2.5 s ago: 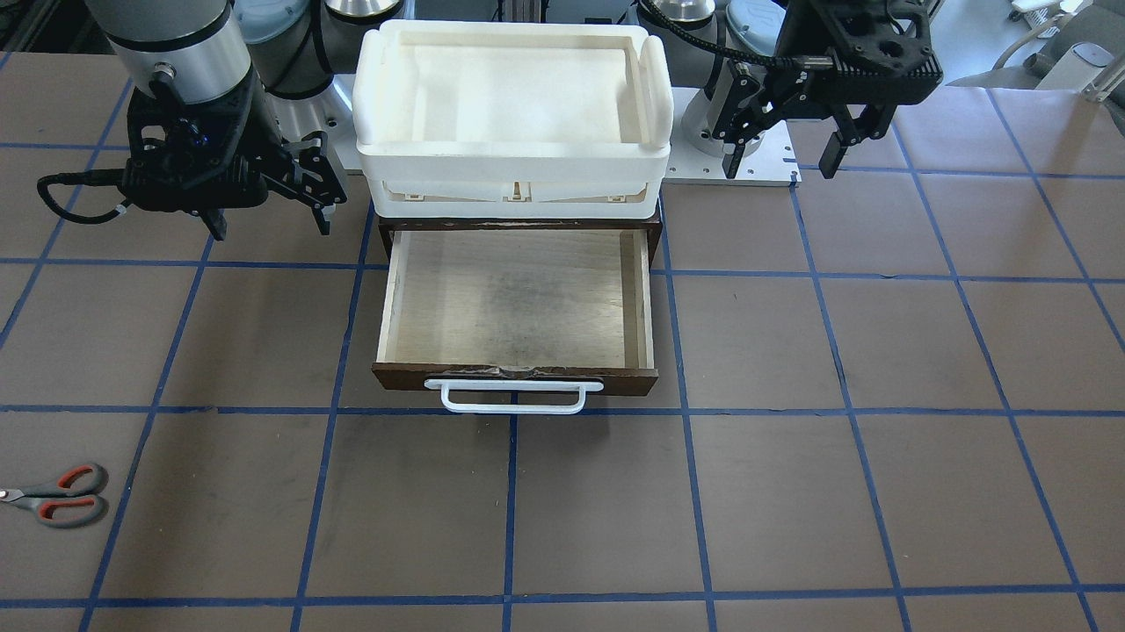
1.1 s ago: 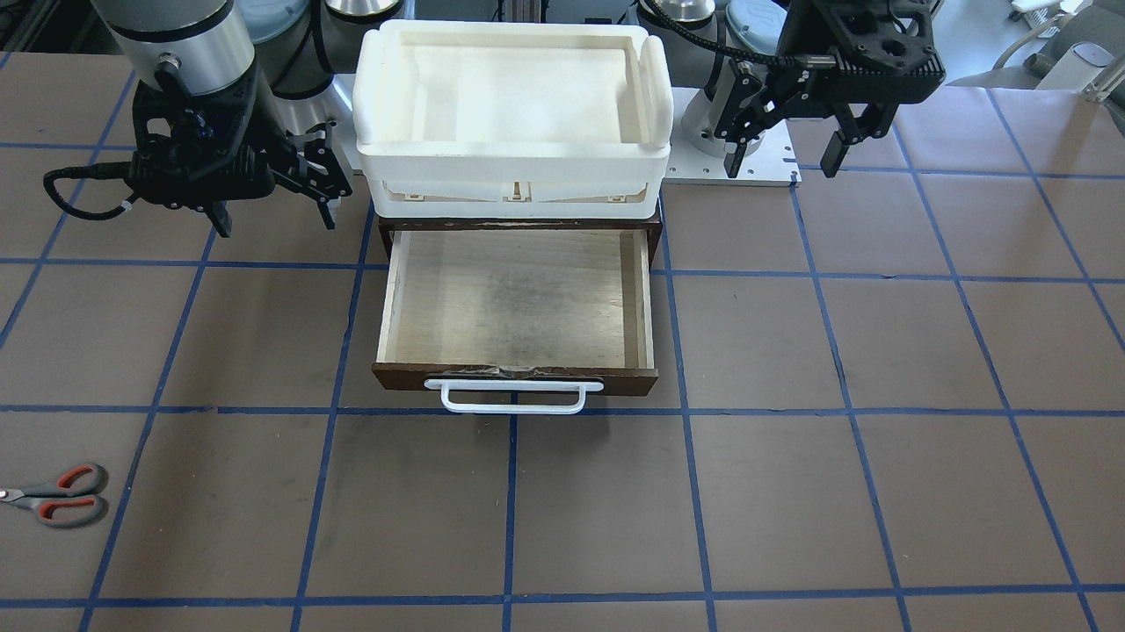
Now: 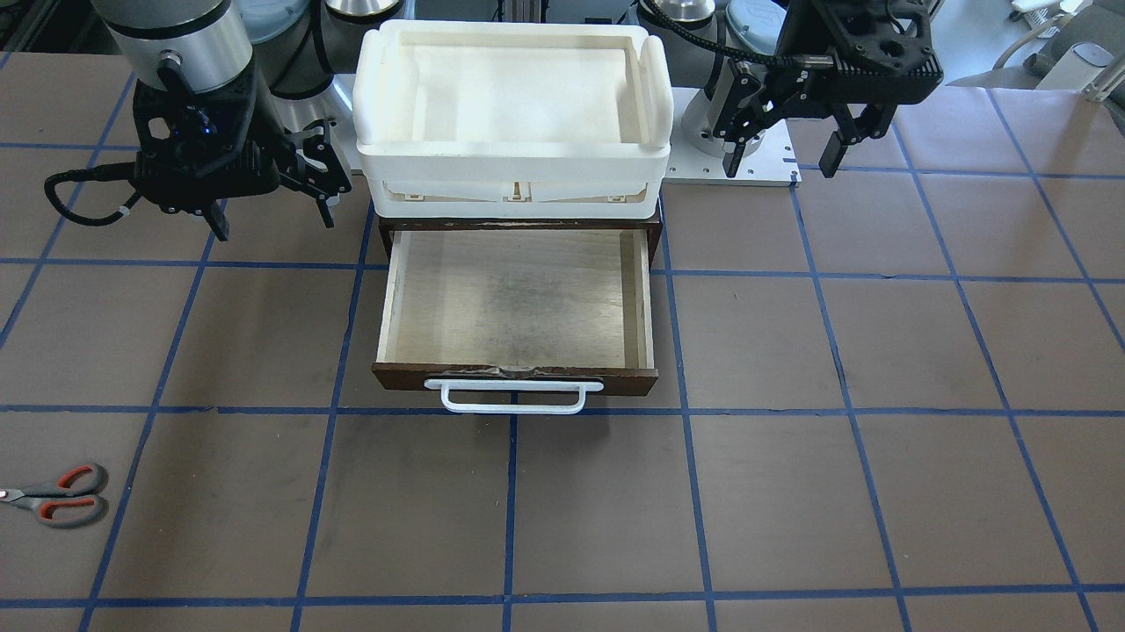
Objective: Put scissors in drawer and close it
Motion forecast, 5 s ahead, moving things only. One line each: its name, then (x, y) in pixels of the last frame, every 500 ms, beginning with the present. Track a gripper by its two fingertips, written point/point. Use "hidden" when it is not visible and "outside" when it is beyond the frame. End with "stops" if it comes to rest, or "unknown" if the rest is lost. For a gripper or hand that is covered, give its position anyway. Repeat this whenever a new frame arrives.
left gripper: (223, 241)/(331, 226) (218, 244)/(327, 225) (175, 263)/(282, 226) (117, 308)/(214, 254) (48, 376)/(131, 305) (9, 434)/(69, 360) (0, 476)/(42, 404) (1, 503)/(40, 430) (4, 523)/(44, 448) (10, 531)/(47, 461) (20, 526)/(51, 471)

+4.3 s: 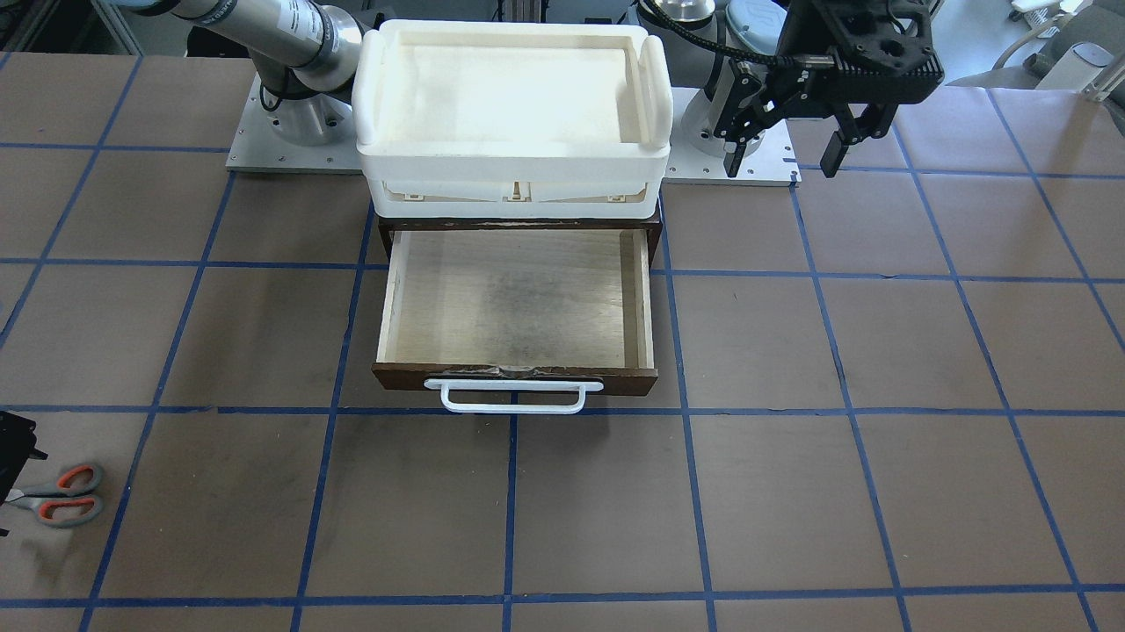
orange and grey scissors: (21, 497) (21, 497) (21, 496) (14, 480) (8, 465) (9, 442) (40, 405) (111, 371) (189, 342) (284, 323) (378, 305)
left gripper: (5, 534)/(46, 456) (15, 528)/(49, 466) (24, 521)/(51, 475) (15, 498)/(32, 463) (6, 475)/(13, 452) (2, 448)/(4, 432) (20, 414)/(29, 398) (85, 381)/(93, 366) (161, 353)/(167, 339) (259, 336)/(263, 321) (357, 320)/(359, 304)

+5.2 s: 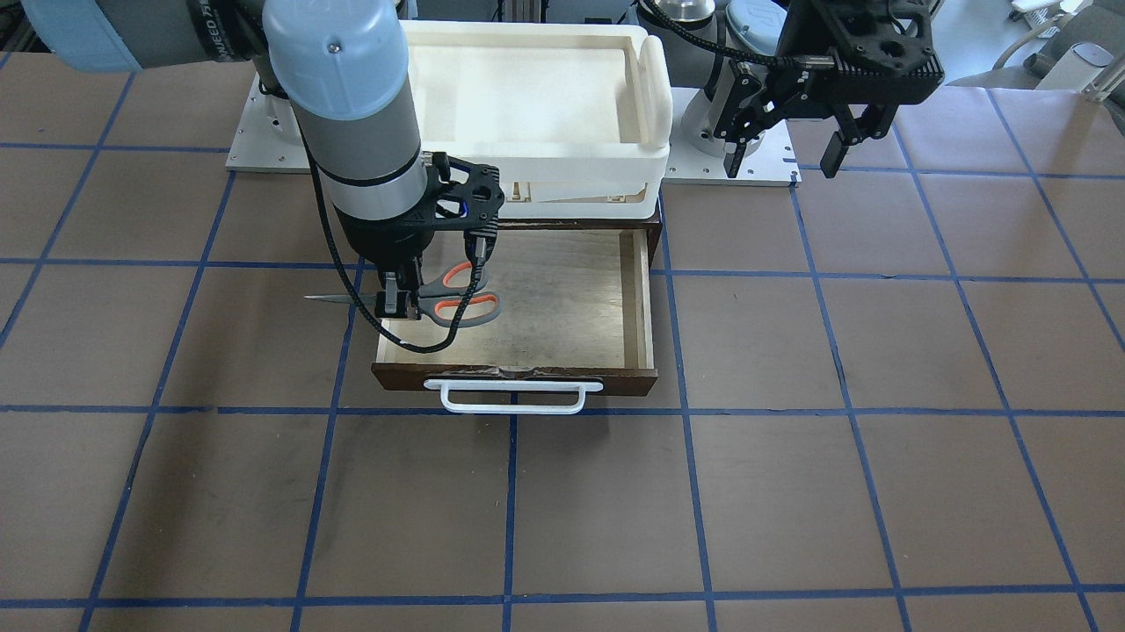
orange and grey scissors: (418, 297) (459, 295) (487, 303) (504, 314) (506, 322) stops
left gripper: (399, 312)/(401, 297) (444, 311)/(446, 295) (477, 318)/(479, 302) (498, 329)/(500, 313) (501, 336)/(503, 319) (501, 340)/(505, 317) (501, 344)/(508, 314) (494, 345)/(507, 310) (439, 325)/(483, 291) (385, 305)/(459, 271) (320, 288)/(416, 257)

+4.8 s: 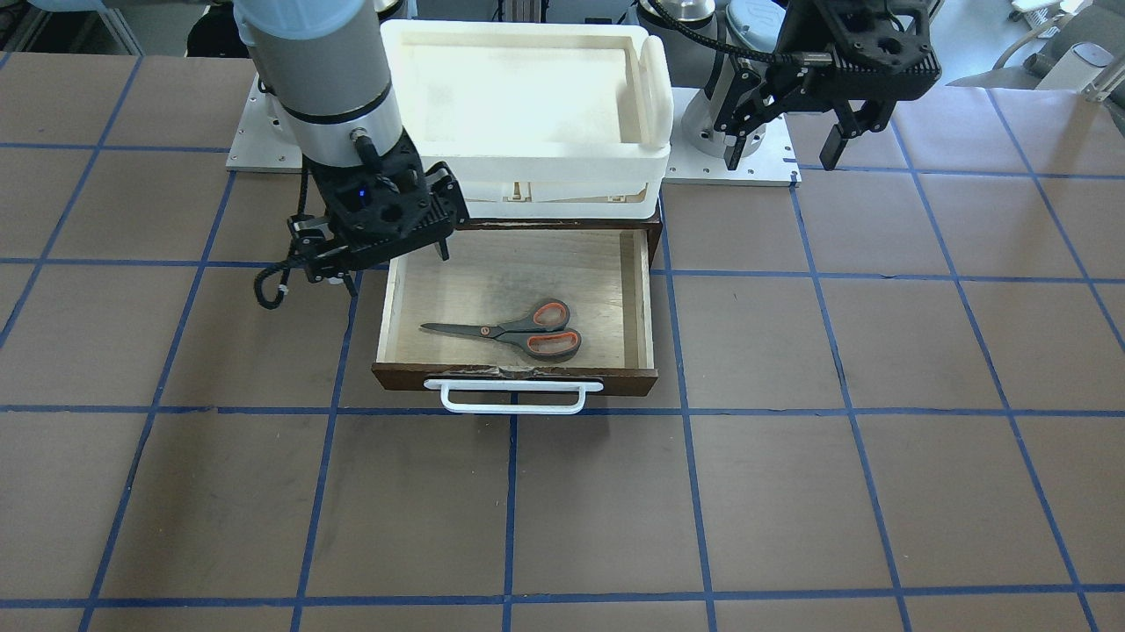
left gripper: (352, 293)/(445, 260) (270, 279)/(373, 252) (234, 263)/(339, 241) (204, 248)/(310, 231) (187, 239)/(294, 226) stops
right gripper: (729, 170)/(826, 170) (729, 170)/(826, 170) (728, 175)/(825, 175) (727, 181)/(823, 180) (698, 219)/(794, 217) (633, 298)/(729, 297) (574, 368)/(667, 368) (531, 411)/(620, 411) (488, 453)/(574, 453) (484, 452)/(537, 452) (490, 437)/(508, 437)

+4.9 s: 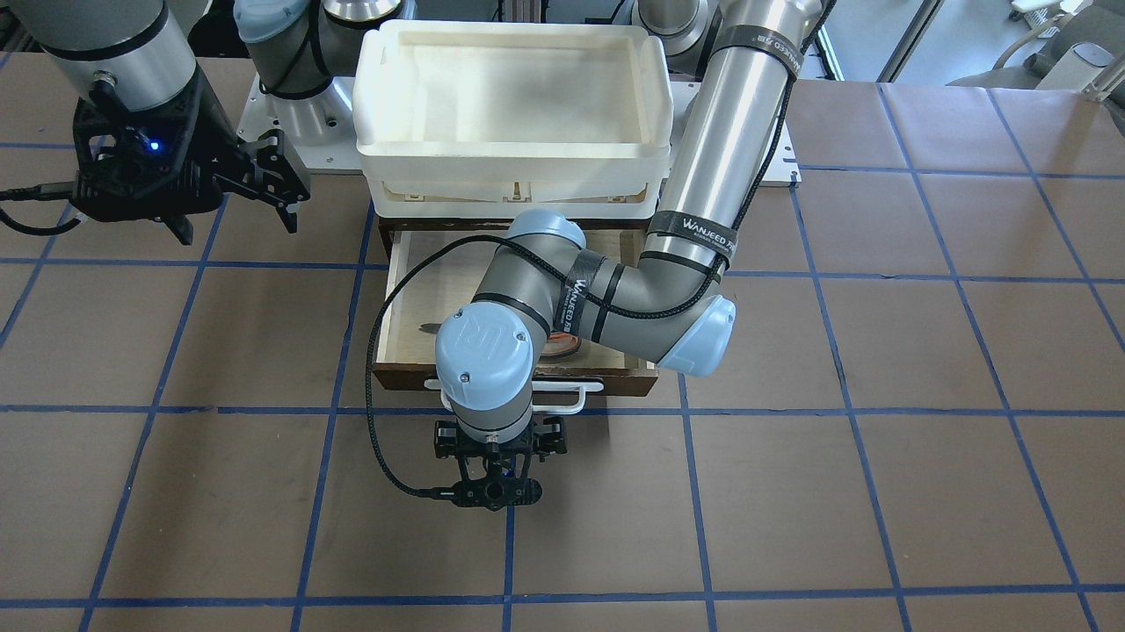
orange and grey scissors: (510, 330) (511, 324) (513, 319) (513, 308) (512, 293) (512, 276) (512, 255) (512, 242) hidden hidden hidden
wooden drawer with white handle: (517, 312) (519, 307) (521, 301) (522, 292) (521, 279) (520, 265) (520, 248) (520, 236) (520, 228) stops
right gripper: (490, 439)/(508, 439) (490, 423)/(507, 423) (490, 406)/(507, 406) (493, 388)/(508, 388) (498, 368)/(512, 368) (503, 346)/(517, 346) (508, 319)/(522, 319) (512, 298)/(526, 298) (512, 284)/(526, 284) (511, 275)/(545, 276) (510, 269)/(586, 273)

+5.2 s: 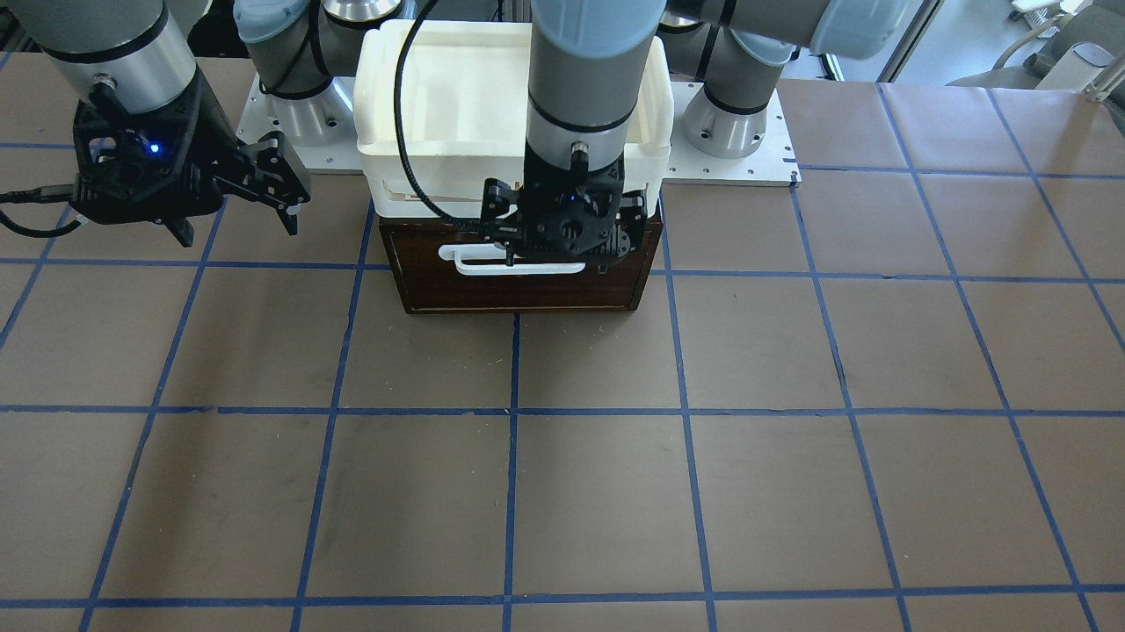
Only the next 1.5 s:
left gripper: (188, 246)/(294, 233) (171, 243)/(278, 235) (154, 241)/(262, 237) (143, 234)/(251, 233)
right gripper: (510, 267)/(603, 272) (592, 230)/(687, 234) (675, 193)/(771, 195) (717, 186)/(812, 187)

